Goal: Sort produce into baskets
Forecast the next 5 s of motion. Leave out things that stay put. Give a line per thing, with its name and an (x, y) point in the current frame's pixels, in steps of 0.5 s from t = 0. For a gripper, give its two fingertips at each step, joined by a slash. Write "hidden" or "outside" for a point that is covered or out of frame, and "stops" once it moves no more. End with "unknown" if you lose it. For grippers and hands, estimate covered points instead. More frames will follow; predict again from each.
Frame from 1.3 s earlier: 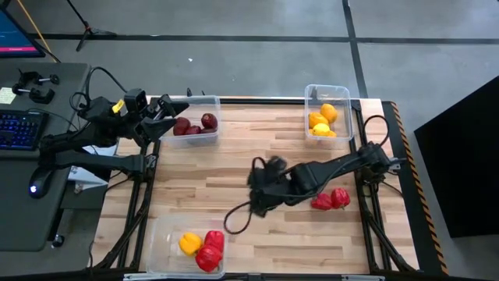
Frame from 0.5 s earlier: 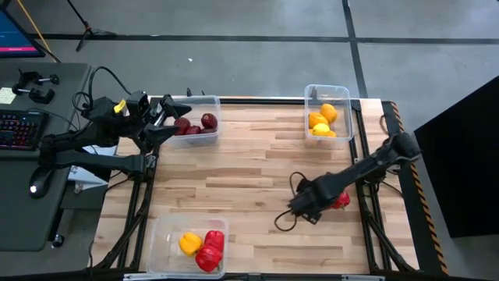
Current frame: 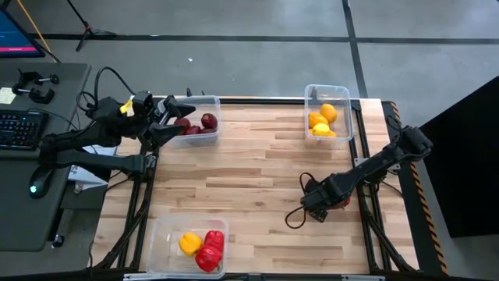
dark red bell pepper: hidden hidden hidden (247, 201) (230, 212) (213, 222) (206, 225) (206, 227) (206, 230) (204, 232) (201, 233)
robot's left gripper: (195, 109)/(185, 126) (198, 107)/(190, 123) (198, 107)/(190, 123) (199, 108)/(190, 122) (199, 105)/(192, 119) stops
robot's right gripper: (319, 209)/(327, 194) (312, 208)/(320, 195) (271, 202)/(276, 194) (249, 205)/(251, 194) (225, 230)/(225, 219) (208, 237)/(209, 222) (206, 228)/(208, 215) (206, 232)/(207, 219) (207, 236)/(207, 222) (208, 239)/(207, 222) (218, 232)/(214, 213)

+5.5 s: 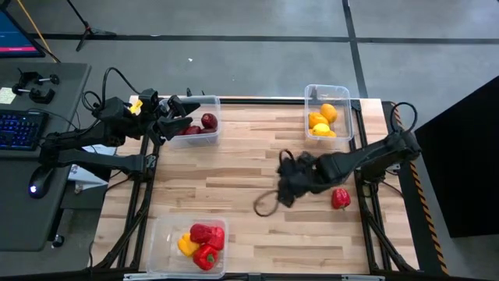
red bell pepper: (340, 198) hidden hidden (313, 195) (267, 210) (216, 230) (213, 237) stops
yellow bell pepper: (189, 244) (189, 244) (189, 244) (189, 244) (189, 244) (187, 245) (179, 246) stops
red bell pepper: (215, 238) (215, 238) (215, 238) (215, 238) (215, 238) hidden (213, 256) stops
robot's left gripper: (200, 105)/(193, 119) (200, 105)/(193, 119) (200, 105)/(193, 119) (200, 105)/(193, 119) (190, 115)/(178, 129) (194, 118)/(182, 131) (194, 118)/(182, 131) (198, 121)/(187, 136) (220, 129)/(215, 145) (211, 136)/(210, 144) (203, 146)/(203, 146)
robot's right gripper: (277, 186)/(287, 170) (333, 202)/(347, 192) (327, 199)/(345, 196) (321, 199)/(334, 198) (261, 203)/(264, 198) (201, 241)/(204, 226) (203, 237)/(205, 219) (270, 198)/(278, 184) (300, 197)/(303, 187) (306, 181)/(308, 171) (304, 176)/(307, 168)

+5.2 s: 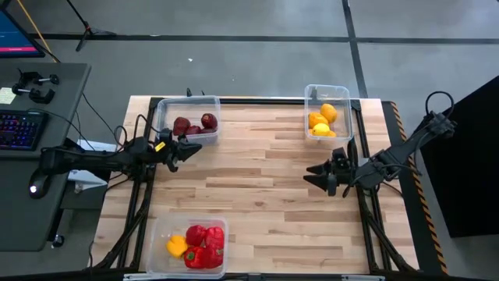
robot's right gripper: (304, 176)/(306, 169) (309, 171)/(303, 164) (311, 166)/(304, 156) (301, 174)/(299, 162) (306, 182)/(308, 173) (309, 174)/(307, 165) (317, 168)/(313, 158) (315, 170)/(311, 160) stops

